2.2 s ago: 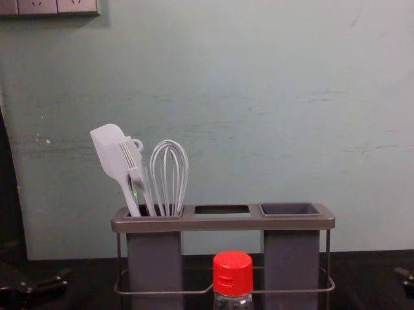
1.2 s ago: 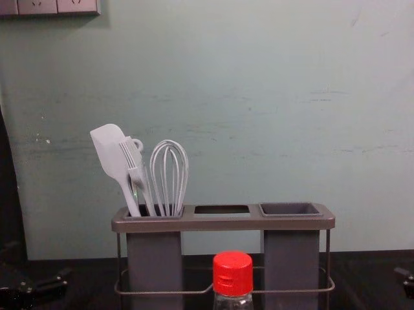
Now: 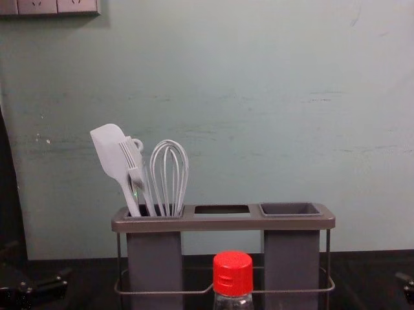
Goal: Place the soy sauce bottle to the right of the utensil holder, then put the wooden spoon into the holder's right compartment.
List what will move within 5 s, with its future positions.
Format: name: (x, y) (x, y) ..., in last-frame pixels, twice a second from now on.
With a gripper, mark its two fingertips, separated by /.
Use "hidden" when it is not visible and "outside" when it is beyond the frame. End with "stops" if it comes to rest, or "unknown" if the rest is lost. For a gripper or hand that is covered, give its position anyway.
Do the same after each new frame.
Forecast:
soy sauce bottle with red cap: (233, 285) (233, 285) (233, 285) (233, 285) (233, 285) (233, 285) (234, 285) (235, 285) (264, 279) (312, 269) (380, 274)
robot's right gripper: (402, 281)/outside (400, 304)/outside outside outside/(345, 297) outside/(286, 272) (193, 302)/(251, 257) (193, 297)/(247, 257) (207, 283)/(238, 262) (222, 253)/(245, 238) (285, 225)/(306, 213) (388, 251)/(403, 239)

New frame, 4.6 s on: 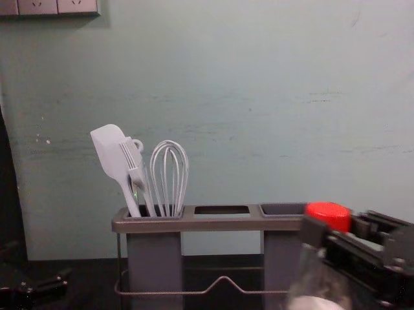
soy sauce bottle with red cap: (322, 267) (394, 276) (400, 272) (390, 265) (380, 260) (374, 260) (368, 260) (363, 260) (361, 260) stops
robot's right gripper: (301, 227)/(321, 216) (401, 251)/outside outside (404, 211)/outside (368, 213)/(384, 205) (357, 211)/(373, 204) (358, 214)/(374, 206) (357, 197)/(393, 182) (339, 190)/(391, 164) (279, 304)/(331, 265) outside/(319, 299)

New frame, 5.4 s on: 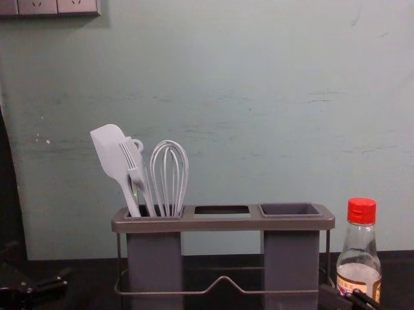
robot's right gripper: outside/(320, 295) outside outside outside outside outside outside outside outside outside outside

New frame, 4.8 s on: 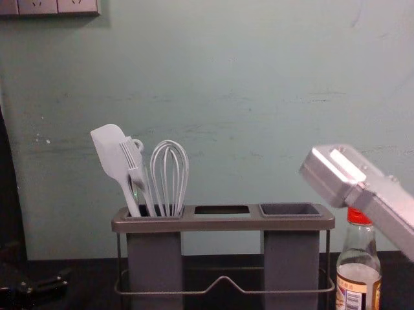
wooden spoon: hidden (303, 286) (333, 260) (375, 220) (381, 197) (363, 185) (358, 176) (326, 134) (290, 101) (279, 105) (282, 147)
robot's right gripper: outside outside/(305, 300) (306, 275)/(355, 222) (351, 218)/(407, 166) (324, 135)/(381, 91) (314, 137)/(369, 95) (314, 137)/(370, 94) (285, 84)/(333, 45) (254, 62)/(295, 27) (246, 63)/(291, 28) (252, 108)/(299, 77)

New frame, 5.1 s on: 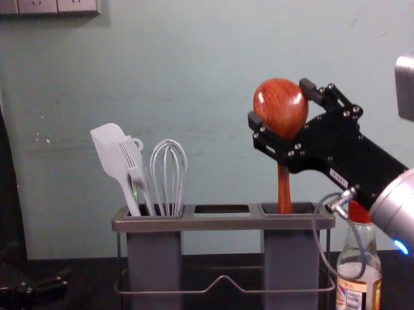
wooden spoon: (283, 157) (287, 185) (293, 198) (301, 205) (308, 209) stops
robot's right gripper: (253, 119)/(300, 88) (259, 148)/(305, 117) (263, 149)/(310, 118) (264, 151)/(319, 116) (262, 90)/(323, 49) (277, 26)/outside (364, 26)/outside outside outside outside outside

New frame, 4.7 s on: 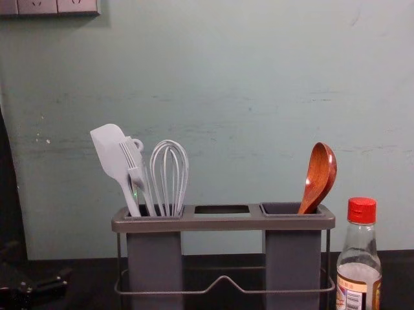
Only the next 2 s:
robot's right gripper: outside (413, 248)/outside (408, 255)/outside stops

